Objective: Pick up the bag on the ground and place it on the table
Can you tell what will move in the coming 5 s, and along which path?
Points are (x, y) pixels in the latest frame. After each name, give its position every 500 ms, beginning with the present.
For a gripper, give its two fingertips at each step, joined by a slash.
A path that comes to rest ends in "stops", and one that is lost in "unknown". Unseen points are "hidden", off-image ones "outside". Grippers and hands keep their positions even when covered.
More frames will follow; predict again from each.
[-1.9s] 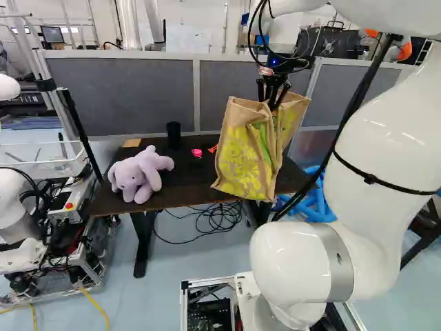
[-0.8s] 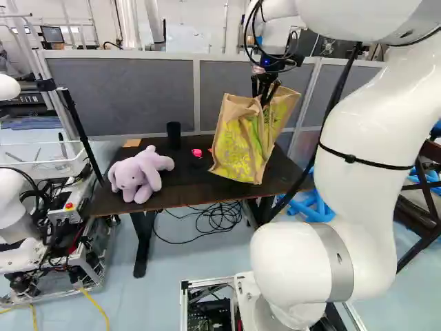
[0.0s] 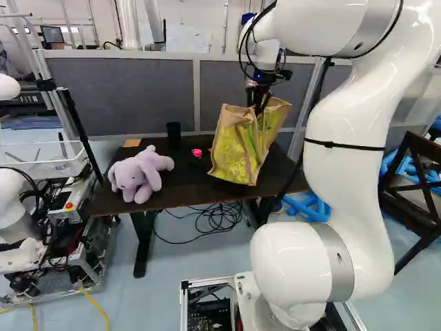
yellow-green and tan tote bag: (246, 141) (245, 147) (244, 150) (244, 154) (243, 157) (243, 157) (243, 157) (243, 157) (243, 156) (241, 151) (239, 140)
robot gripper: (254, 119)/(258, 119) (253, 124)/(256, 125) (252, 127)/(255, 128) (247, 128)/(259, 130) (237, 126)/(268, 130) (238, 122)/(268, 129) (239, 116)/(270, 124) (240, 109)/(272, 118) (241, 103)/(273, 113) stops

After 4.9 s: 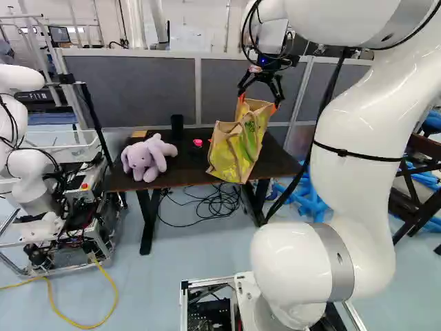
yellow-green and tan tote bag: (239, 142) (237, 134) (235, 127) (234, 124) stops
robot gripper: (241, 103)/(272, 114) (241, 103)/(272, 114) (241, 103)/(272, 114) (241, 103)/(272, 114) (241, 104)/(272, 115) (240, 105)/(271, 116) (240, 106)/(271, 117) (238, 108)/(269, 120) (235, 113)/(266, 126) (231, 117)/(263, 132) (231, 124)/(262, 138)

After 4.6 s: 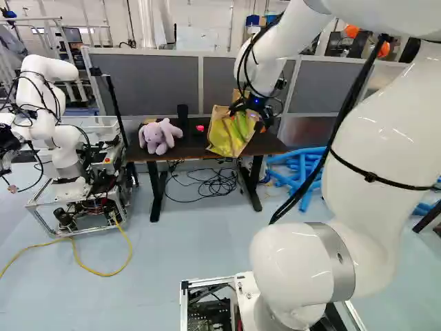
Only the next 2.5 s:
robot gripper: (231, 118)/(262, 133) (231, 125)/(262, 139) (232, 132)/(262, 145) (232, 139)/(262, 151) (233, 145)/(263, 156) (234, 150)/(264, 160)

